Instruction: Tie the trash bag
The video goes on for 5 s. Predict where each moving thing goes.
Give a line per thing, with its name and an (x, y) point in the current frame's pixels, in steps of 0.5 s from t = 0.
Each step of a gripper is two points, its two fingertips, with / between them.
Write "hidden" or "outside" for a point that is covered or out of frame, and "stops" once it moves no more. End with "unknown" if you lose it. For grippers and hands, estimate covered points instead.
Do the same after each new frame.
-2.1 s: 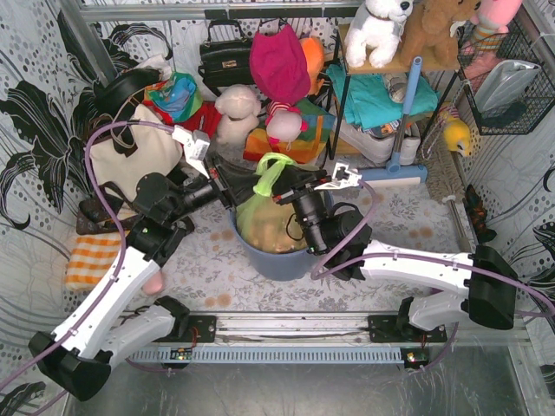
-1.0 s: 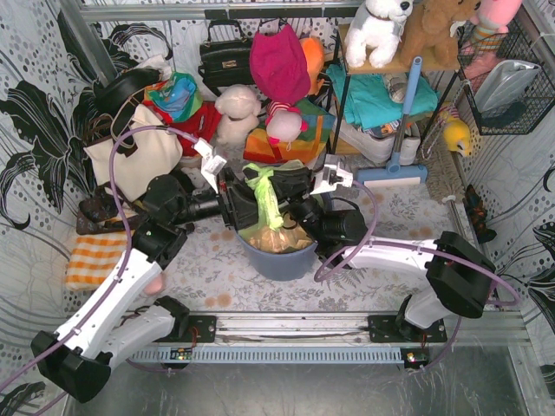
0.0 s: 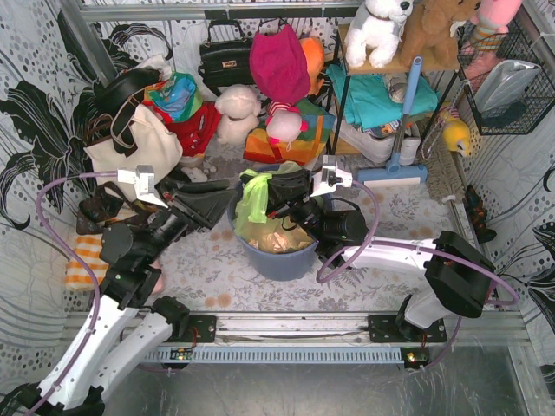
robot's left gripper: (229, 182)/(237, 190) (243, 182)/(246, 189) (245, 187)/(245, 195) (248, 188)/(248, 189) (241, 184)/(241, 184) (236, 180)/(239, 188) (227, 157)/(234, 163) (247, 163)/(251, 167) (251, 158)/(251, 158) (255, 149)/(255, 149) (258, 150)/(258, 150)
robot's right gripper: (243, 173)/(243, 173) (243, 174)/(243, 174) (243, 175)/(243, 175) (243, 174)/(243, 174) (246, 175)/(246, 174) (246, 178)/(246, 178) (246, 179)/(246, 179) (246, 179)/(246, 179) (255, 182)/(255, 182) (288, 196)/(291, 186) (253, 208)/(261, 174)

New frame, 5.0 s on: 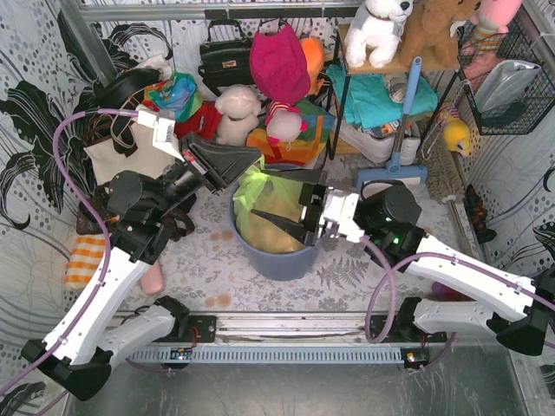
green trash bag: (273, 210) (273, 210) (273, 210) (273, 210) (273, 210) (274, 209) (275, 208) (276, 209) (277, 212) (279, 215) (280, 219)
robot's right gripper: (252, 208)/(260, 175) (253, 201)/(255, 188) (256, 180)/(257, 178) (247, 180)/(250, 171) (247, 181)/(250, 173) (253, 182)/(254, 177) (232, 192)/(237, 177) (234, 177)/(234, 177) (260, 208)/(260, 208) (269, 268)/(269, 268) (277, 291)/(277, 291)

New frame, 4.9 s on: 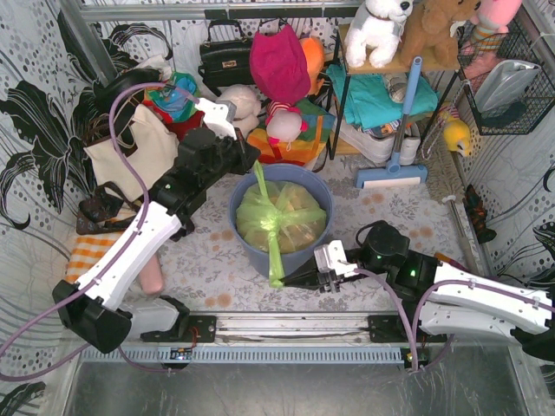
green trash bag: (280, 218) (281, 220) (281, 219) (279, 219) (279, 218) (279, 219) (279, 219) (279, 218) (277, 216) (269, 222) (266, 229)
blue trash bin: (281, 222) (281, 222) (281, 222) (279, 222) (279, 222) (279, 222) (279, 222) (279, 222) (279, 222) (274, 229) (270, 237)
robot's left gripper: (257, 148)/(257, 148) (248, 147)/(255, 148) (255, 175)/(268, 175) (271, 178)/(276, 179) (268, 177)/(272, 177) (279, 178)/(281, 178) (291, 174)/(294, 175) (293, 159)/(294, 159) (287, 155)/(287, 155) (280, 143)/(280, 143) (278, 156)/(278, 156)
robot's right gripper: (276, 286)/(276, 286) (279, 293)/(279, 293) (271, 285)/(271, 285) (271, 283)/(271, 283) (270, 282)/(270, 282) (271, 282)/(271, 282) (272, 282)/(272, 282) (270, 280)/(270, 280) (263, 262)/(263, 262) (247, 241)/(247, 241) (260, 271)/(260, 271)

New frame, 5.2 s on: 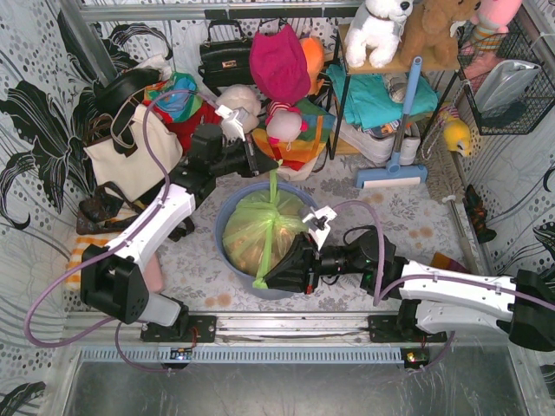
green trash bag: (265, 232) (267, 232) (268, 231) (266, 230) (262, 228) (262, 229) (262, 217) stops
blue trash bin: (268, 240) (268, 240) (269, 240) (268, 238) (265, 234) (263, 231) (264, 226) stops
robot's left gripper: (274, 160)/(274, 160) (271, 156)/(271, 156) (267, 154)/(267, 154) (267, 152)/(267, 152) (260, 134)/(260, 134) (263, 135)/(263, 135) (262, 140)/(262, 140) (250, 119)/(250, 119) (251, 148)/(251, 148) (251, 152)/(251, 152) (251, 153)/(251, 153)
robot's right gripper: (259, 286)/(259, 286) (260, 287)/(260, 287) (258, 285)/(258, 285) (261, 289)/(261, 289) (257, 286)/(257, 286) (258, 303)/(258, 303) (255, 306)/(255, 306) (264, 320)/(264, 320) (284, 303)/(277, 257) (269, 290)/(264, 253) (260, 262)/(260, 261)

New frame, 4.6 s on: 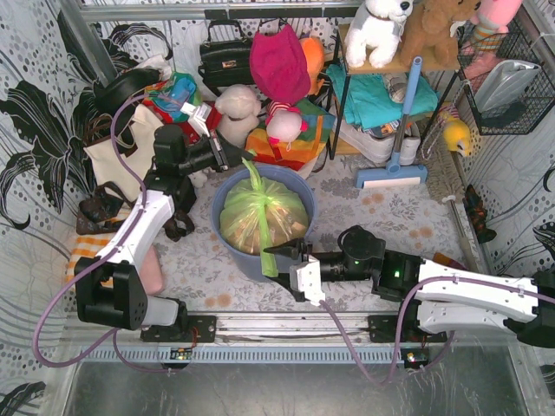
green trash bag: (264, 216) (264, 214) (260, 200) (260, 201) (260, 201) (260, 199) (259, 197) (273, 197) (292, 202) stops
blue trash bin: (265, 223) (265, 223) (260, 212) (258, 209) (258, 209) (258, 209) (258, 209) (274, 204) (295, 214) stops
robot's left gripper: (251, 152)/(251, 152) (251, 151)/(251, 151) (248, 90)/(248, 90) (250, 140)/(250, 140) (248, 131)/(248, 131) (249, 131)/(249, 131) (252, 108)/(252, 108) (278, 107)/(278, 107) (288, 120)/(288, 121) (275, 95)/(280, 109) (206, 129)/(236, 135)
robot's right gripper: (265, 274)/(263, 254) (259, 261)/(259, 261) (255, 221)/(255, 221) (266, 263)/(266, 263) (269, 280)/(270, 242) (261, 251)/(261, 245) (241, 198)/(241, 198) (246, 144)/(246, 144) (258, 166)/(260, 164) (272, 157)/(303, 123) (344, 134)/(383, 114)

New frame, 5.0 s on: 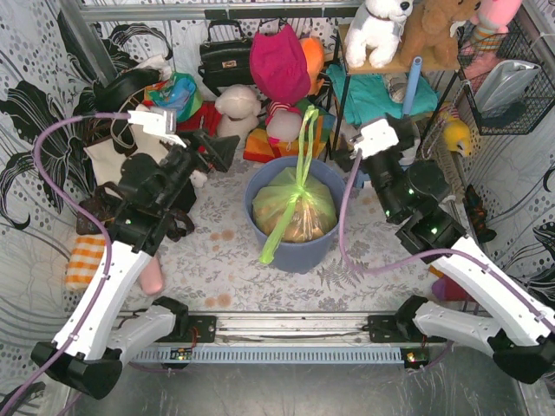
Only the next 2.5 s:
robot's left gripper: (207, 128)/(237, 134) (163, 208)/(193, 197) (162, 213)/(190, 203) (173, 197)/(201, 193) stops
robot's right gripper: (342, 133)/(382, 113) (392, 198)/(424, 197) (396, 212)/(426, 217) (388, 203)/(417, 206) stops

